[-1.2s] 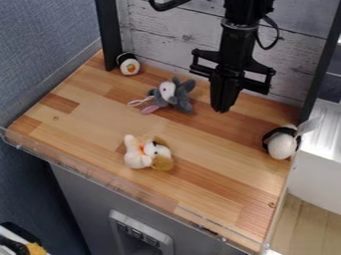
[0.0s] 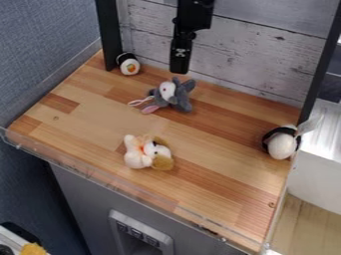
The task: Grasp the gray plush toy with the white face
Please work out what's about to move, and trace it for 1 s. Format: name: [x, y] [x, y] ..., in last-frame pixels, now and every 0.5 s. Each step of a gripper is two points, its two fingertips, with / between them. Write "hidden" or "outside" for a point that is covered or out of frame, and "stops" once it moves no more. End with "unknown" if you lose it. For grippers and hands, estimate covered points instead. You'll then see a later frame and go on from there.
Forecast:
black robot gripper: [181, 55]/[178, 72] [170, 69]/[170, 89] [168, 89]/[171, 108]

